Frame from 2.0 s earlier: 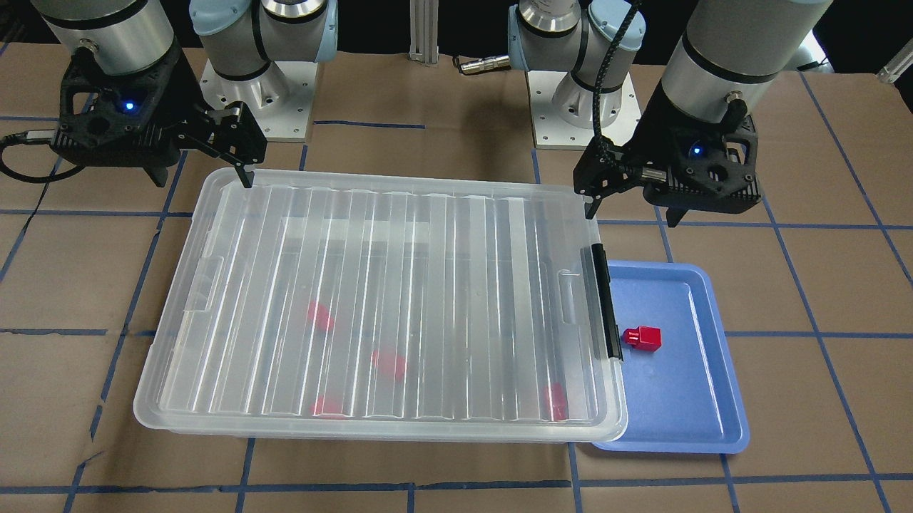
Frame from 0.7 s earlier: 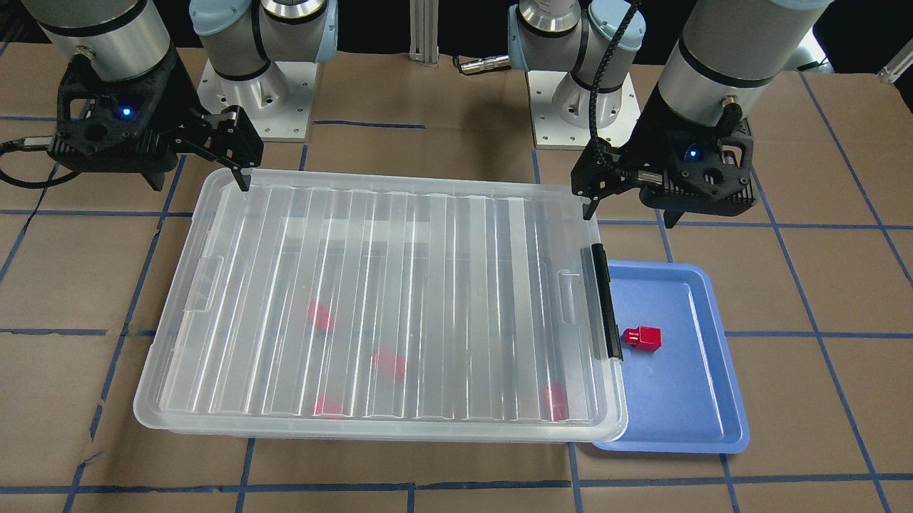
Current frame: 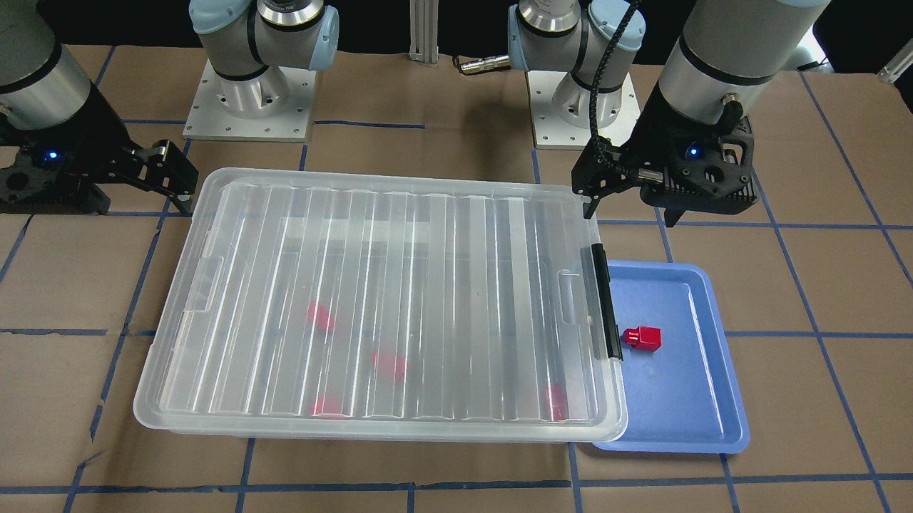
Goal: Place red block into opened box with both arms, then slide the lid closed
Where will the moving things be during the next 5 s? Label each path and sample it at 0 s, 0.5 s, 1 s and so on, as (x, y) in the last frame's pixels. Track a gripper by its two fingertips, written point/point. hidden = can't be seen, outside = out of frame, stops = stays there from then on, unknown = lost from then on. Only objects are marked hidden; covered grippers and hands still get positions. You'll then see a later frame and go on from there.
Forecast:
clear ribbed plastic lid: (388, 301) (388, 301) (388, 301) (388, 301) (357, 300) (318, 298) (279, 296) (254, 294) (229, 292) stops
robot's left gripper: (663, 221)/(589, 213) (663, 221)/(589, 213) (663, 221)/(589, 213) (663, 227)/(590, 217) (671, 231)/(596, 214) (684, 248)/(617, 215) (693, 281)/(644, 235) (702, 317)/(671, 267) (669, 346)/(657, 297) (654, 361)/(647, 315) (648, 354)/(644, 330)
robot's right gripper: (187, 207)/(112, 207) (185, 236)/(117, 235) (198, 249)/(136, 248) (200, 251)/(138, 252) (171, 252)/(108, 255) (135, 251)/(72, 252) (89, 249)/(25, 249) (50, 241)/outside (29, 231)/outside (65, 205)/outside (149, 199)/(68, 191)

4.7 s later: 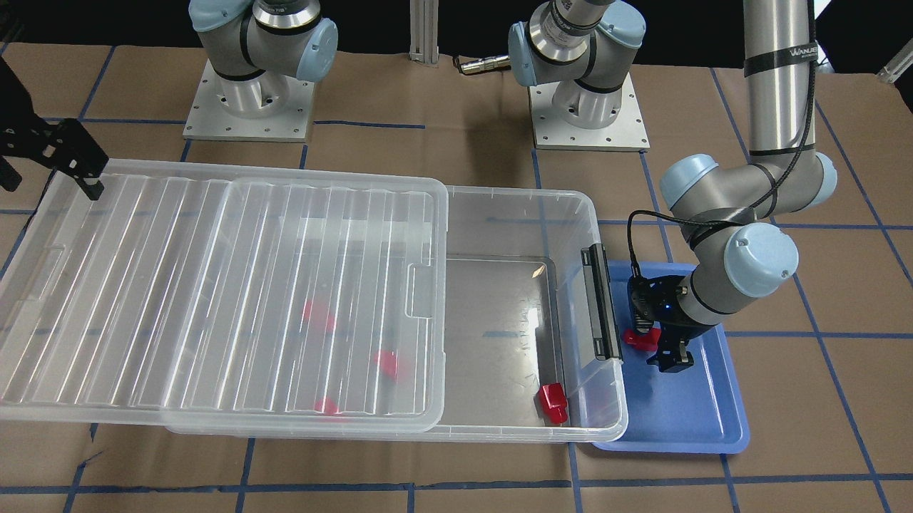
red block: (642, 338) (652, 330) (656, 312) (645, 269) (575, 276) (519, 287) (510, 300) (502, 313) (503, 317) stops
robot's left gripper: (651, 362)/(644, 318) (652, 350)/(649, 332) (676, 317)/(672, 297) (660, 281)/(656, 259) (571, 278)/(569, 257) (524, 301)/(523, 281) (510, 320)/(509, 302) (510, 324)/(509, 306) (511, 329)/(509, 300) (518, 326)/(513, 281) (542, 268)/(527, 218)
robot's right gripper: (97, 196)/(21, 187) (205, 205)/(122, 198) (256, 199)/(176, 195) (263, 194)/(186, 193) (263, 194)/(186, 193) (262, 195)/(185, 193) (260, 196)/(184, 194) (260, 196)/(184, 194) (260, 195)/(184, 194) (257, 197)/(181, 196) (163, 214)/(83, 214)

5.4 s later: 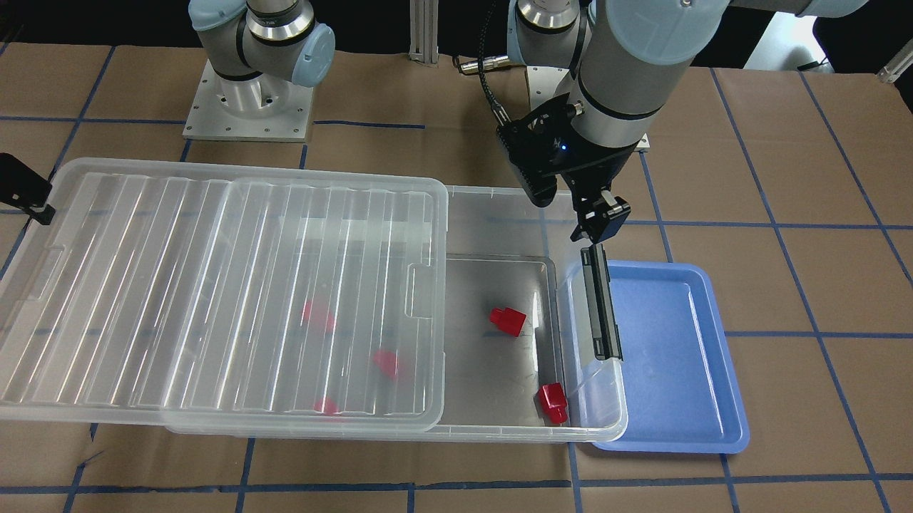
clear ribbed plastic lid: (225, 292) (225, 292) (225, 292) (225, 292) (231, 293) (251, 295) (273, 296) (299, 296) (326, 296) (347, 297) (367, 297)
robot's left gripper: (577, 235)/(543, 183) (626, 223)/(557, 193) (658, 210)/(582, 201) (656, 190)/(583, 190) (654, 190)/(582, 192) (655, 194)/(582, 196) (654, 200)/(582, 201) (657, 215)/(584, 216) stops
robot's right gripper: (46, 219)/outside outside outside (4, 247)/outside (19, 252)/outside (36, 257)/outside (67, 251)/(4, 245) (99, 248)/(38, 242) (119, 250)/(58, 245) (142, 253)/(82, 248) (167, 253)/(111, 248)

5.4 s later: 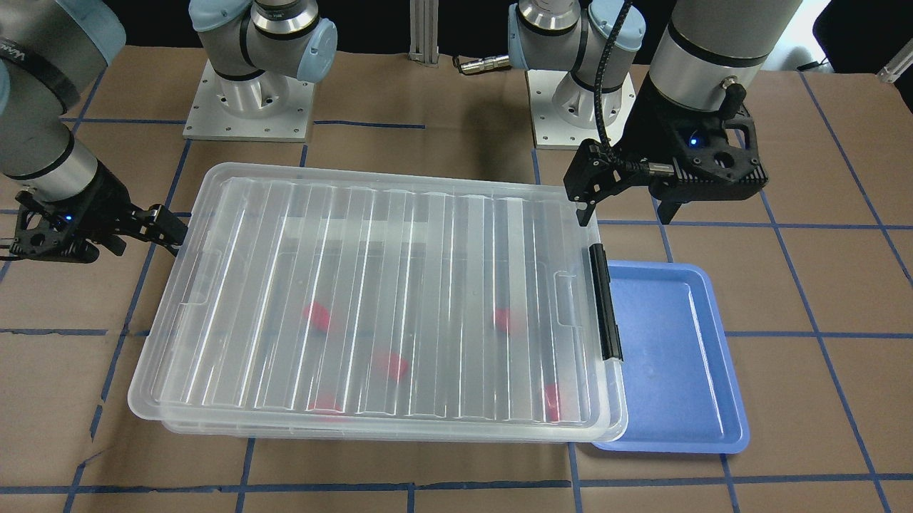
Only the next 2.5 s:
robot's right gripper: (181, 253)/(125, 250) (175, 254)/(118, 251) (165, 234)/(98, 230) (231, 195)/(158, 188) (274, 187)/(201, 180) (271, 187)/(198, 181)

